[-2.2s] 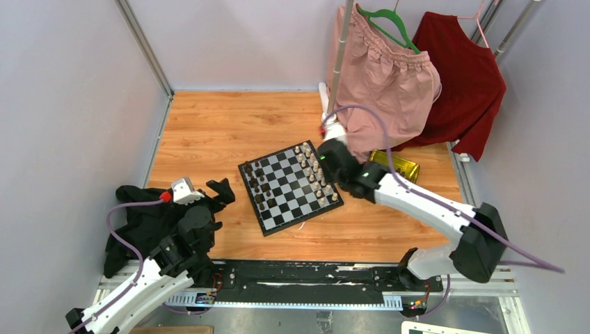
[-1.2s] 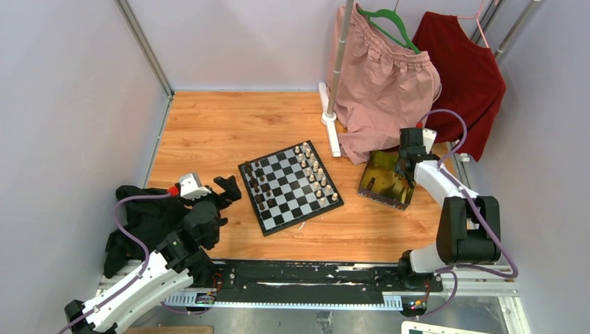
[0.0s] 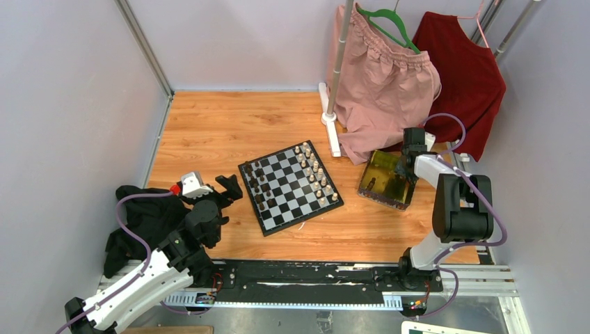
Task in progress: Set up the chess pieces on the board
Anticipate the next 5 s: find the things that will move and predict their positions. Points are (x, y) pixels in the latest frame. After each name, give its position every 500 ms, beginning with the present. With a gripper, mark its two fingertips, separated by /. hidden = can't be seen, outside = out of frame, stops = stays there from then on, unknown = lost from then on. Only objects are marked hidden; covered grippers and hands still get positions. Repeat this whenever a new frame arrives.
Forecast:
robot's left gripper: (209, 184)/(233, 174) (209, 184)/(233, 174) (208, 185)/(232, 175) (206, 187)/(230, 176) (203, 189)/(227, 178) (200, 191)/(224, 180) stops
robot's right gripper: (402, 172)/(408, 175) (403, 171)/(405, 172) (401, 172)/(403, 173) (375, 164)/(377, 165) (305, 176)/(307, 175) (274, 201)/(275, 200) (272, 205)/(274, 203) (271, 208)/(273, 206) stops

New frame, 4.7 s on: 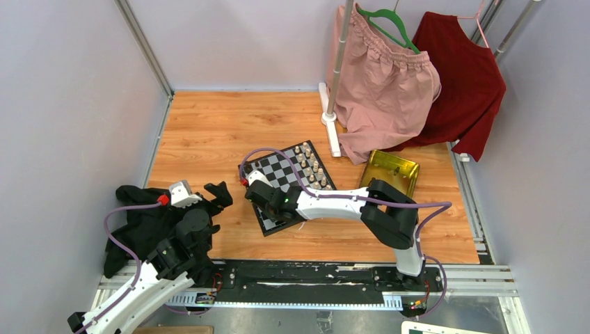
robot's left gripper: (198, 192)/(222, 181) (198, 192)/(222, 181) (199, 192)/(223, 181) (202, 191)/(226, 180) stops
robot's right gripper: (272, 211)/(274, 209) (270, 213)/(276, 207) (273, 211)/(280, 205) (312, 172)/(328, 166) (388, 164)/(406, 168) (393, 167)/(408, 173) (393, 168)/(405, 173) (395, 166)/(400, 168) (397, 168)/(398, 168) (376, 159)/(377, 160) (319, 176)/(320, 176)

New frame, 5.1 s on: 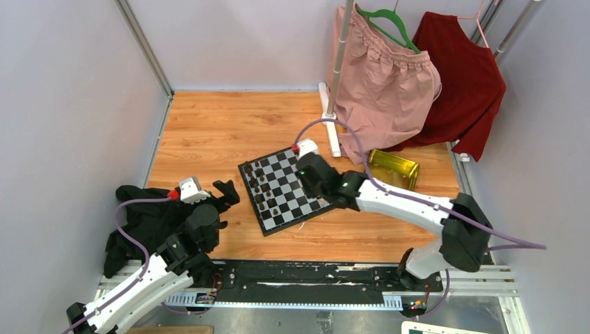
robot's right gripper: (306, 184)/(307, 183) (276, 212)/(277, 212) (276, 217)/(277, 217) (274, 218)/(275, 217) (275, 218)/(276, 217) (276, 218)/(277, 217) (273, 221)/(280, 214) (278, 218)/(286, 211) (330, 172)/(343, 168) (371, 168)/(385, 169) (368, 174)/(381, 176)

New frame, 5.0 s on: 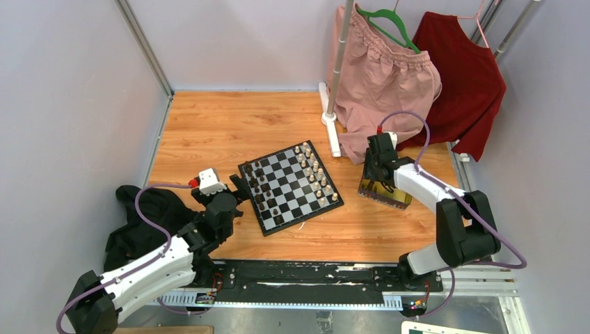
tall dark chess piece: (371, 184) (371, 184) (372, 185) (372, 185) (360, 185) (353, 187) (342, 185) (320, 175) (307, 166) (303, 163) (301, 164)
robot's left gripper: (215, 187)/(240, 177) (216, 187)/(241, 178) (216, 187)/(240, 178) (210, 191)/(234, 181) (207, 194)/(232, 184) (212, 192)/(237, 183) (250, 180)/(274, 181) (274, 176)/(295, 185) (285, 179)/(304, 189) (296, 174)/(314, 182) (296, 171)/(313, 177)
robot's right gripper: (368, 174)/(380, 176) (370, 179)/(376, 180) (373, 178)/(375, 178) (376, 172)/(378, 172) (364, 173)/(367, 173) (353, 177)/(356, 177) (340, 176)/(343, 175) (320, 167)/(323, 166) (307, 164)/(310, 163) (301, 158)/(303, 158) (297, 158)/(299, 157)

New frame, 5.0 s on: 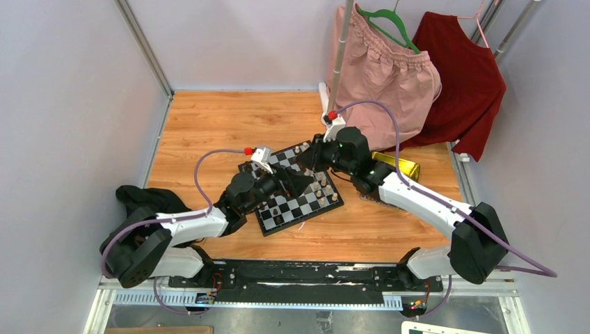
tall dark chess piece: (301, 164) (301, 165) (300, 165) (298, 165) (298, 166) (297, 167) (297, 168) (295, 169) (291, 170) (275, 175) (255, 179)
robot's left gripper: (296, 171)/(313, 177) (299, 169)/(311, 172) (302, 170)/(310, 172) (304, 170)/(308, 171) (301, 171)/(308, 173) (298, 170)/(308, 172) (301, 171)/(307, 172) (302, 170)/(304, 171) (299, 173)/(302, 173) (281, 176)/(284, 177) (256, 182)/(260, 182)
robot's right gripper: (297, 158)/(299, 157) (296, 158)/(298, 158) (295, 158)/(298, 158) (295, 159)/(297, 159) (295, 161)/(297, 160) (295, 163)/(297, 162) (294, 163)/(296, 162) (295, 164)/(297, 164) (295, 164)/(297, 164) (297, 163)/(300, 163) (278, 209)/(280, 208)

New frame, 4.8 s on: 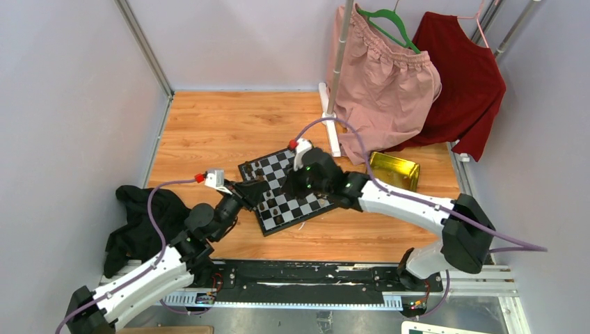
tall dark chess piece: (260, 178) (244, 180) (228, 181) (223, 183) (222, 183) (222, 183) (233, 179) (254, 171) (275, 163) (286, 162) (289, 166)
robot's left gripper: (263, 180)/(266, 180) (247, 181)/(251, 181) (231, 182)/(234, 181) (226, 183)/(230, 182) (226, 184)/(230, 182) (225, 184)/(229, 183) (224, 183)/(228, 182) (243, 168)/(247, 166) (280, 159)/(282, 157) (295, 162)/(295, 158) (295, 165)/(294, 160)
robot's right gripper: (282, 189)/(285, 188) (278, 223)/(280, 221) (268, 223)/(270, 221) (267, 225)/(269, 223) (267, 224)/(268, 222) (265, 224)/(269, 220) (264, 221)/(268, 216) (278, 207)/(283, 202) (315, 181)/(321, 178) (323, 174)/(330, 172) (319, 173)/(325, 171)

